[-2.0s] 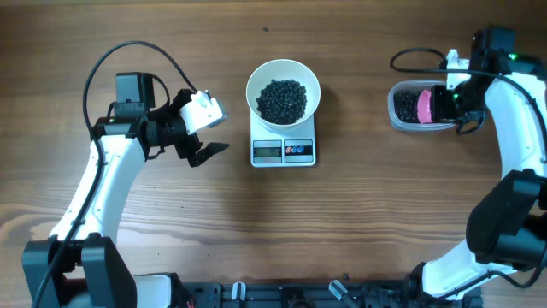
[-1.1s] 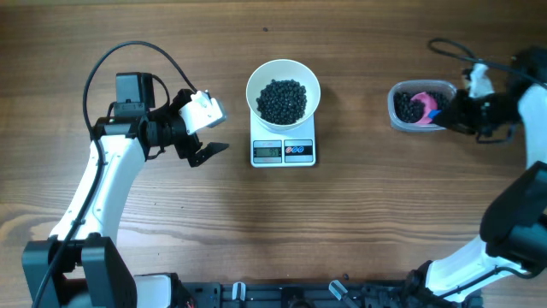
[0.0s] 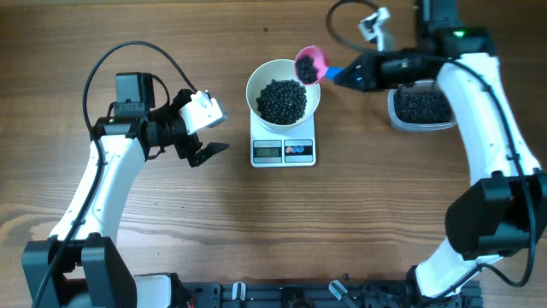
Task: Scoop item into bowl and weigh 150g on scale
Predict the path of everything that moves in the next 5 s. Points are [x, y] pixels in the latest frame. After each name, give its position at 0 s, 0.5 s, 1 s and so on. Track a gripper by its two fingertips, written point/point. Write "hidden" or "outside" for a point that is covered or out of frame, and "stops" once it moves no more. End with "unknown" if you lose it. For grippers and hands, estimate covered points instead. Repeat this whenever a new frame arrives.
pink scoop with blue handle: [317, 68] [304, 74] [291, 80] [350, 90] [408, 101] [433, 108] [421, 109] [432, 102] [390, 86] [333, 76] [299, 78]
robot's right gripper: [336, 81]/[337, 81] [312, 93]/[313, 92] [305, 93]/[306, 92] [371, 50]/[373, 49] [444, 97]/[445, 97] [434, 116]/[436, 116] [423, 121]/[425, 121] [451, 117]/[452, 117] [443, 103]/[443, 103] [350, 84]/[351, 84] [308, 96]/[309, 95]

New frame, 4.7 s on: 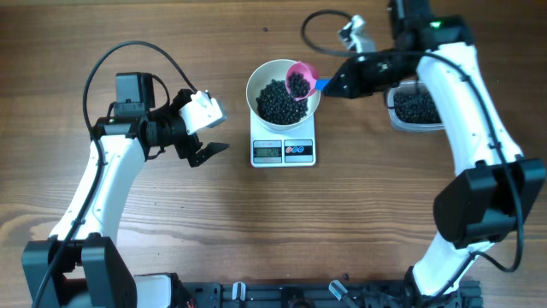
pink scoop with blue handle: [307, 81] [294, 76] [331, 68] [402, 59] [424, 94] [415, 104] [422, 106] [404, 97] [342, 81] [306, 73] [302, 70]
robot's right gripper: [326, 92]/[327, 92] [309, 93]/[310, 92] [305, 84]/[306, 83] [375, 52]/[377, 52] [431, 106]/[433, 106] [422, 116]/[423, 116] [427, 120]/[428, 120] [430, 109]/[431, 110] [362, 83]/[363, 83] [317, 87]/[318, 87] [315, 83]/[316, 82]

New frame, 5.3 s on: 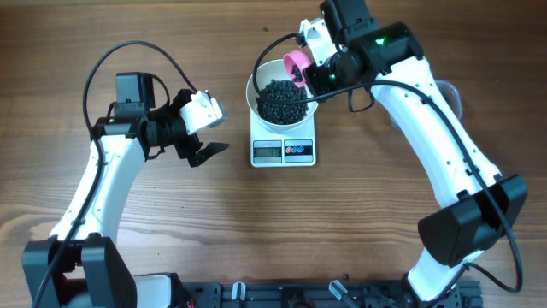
pink scoop with blue handle: [301, 69] [305, 60] [308, 51] [308, 52] [305, 59] [302, 62] [295, 65] [302, 65] [349, 71] [395, 76] [429, 81]
robot's right gripper: [314, 83]/[315, 82] [328, 73]/[329, 73] [330, 65]/[331, 65] [332, 61]/[333, 61] [319, 74]/[320, 73] [316, 76]/[318, 75] [310, 80]/[312, 79] [307, 76]/[308, 75] [321, 65]/[322, 65] [399, 65]/[400, 65] [448, 96]/[450, 96]

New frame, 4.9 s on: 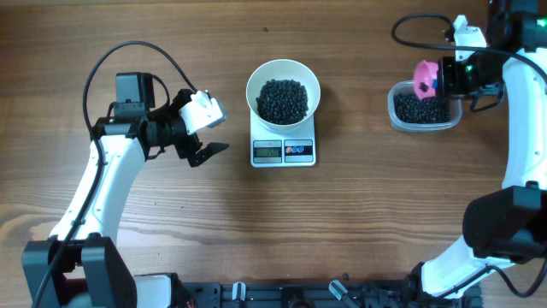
pink scoop with blue handle: [429, 80] [422, 82] [342, 55] [304, 59] [297, 78] [299, 77] [301, 75] [301, 72] [300, 65] [294, 70] [285, 71]
robot's right gripper: [440, 93]/[442, 93] [442, 89]/[444, 88] [367, 43]/[369, 43] [312, 73]/[313, 72] [310, 92]/[311, 91] [308, 92]/[310, 91] [304, 94]/[305, 94] [318, 75]/[319, 74] [318, 73]/[319, 73] [307, 82]/[309, 81] [305, 82]/[306, 81]

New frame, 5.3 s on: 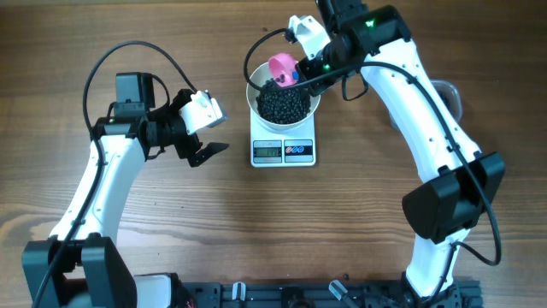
pink scoop with blue handle: [286, 71] [292, 67] [292, 67] [292, 67] [390, 56] [454, 80] [440, 81] [429, 95] [429, 113] [428, 117] [426, 118]
robot's right gripper: [302, 82]/[304, 81] [311, 77]/[312, 76] [311, 77]/[312, 76] [311, 77]/[312, 76] [398, 61]/[399, 61] [477, 92]/[478, 93] [442, 98]/[444, 98] [431, 108]/[433, 109] [421, 106]/[438, 127] [415, 113]/[443, 146] [441, 105]/[476, 140]

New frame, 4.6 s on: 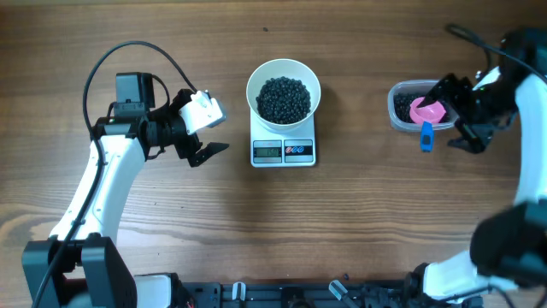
robot's left gripper: [211, 107]/[227, 145] [211, 107]/[227, 145] [211, 107]/[227, 145] [211, 107]/[227, 145] [211, 107]/[227, 145] [211, 107]/[227, 145] [211, 107]/[227, 145] [211, 107]/[227, 145] [212, 110]/[227, 149] [220, 112]/[234, 153] [159, 90]/[203, 111]
robot's right gripper: [420, 107]/[449, 142] [444, 108]/[479, 142] [455, 88]/[505, 105] [461, 94]/[528, 92] [406, 150]/[461, 142] [394, 160]/[444, 153] stops

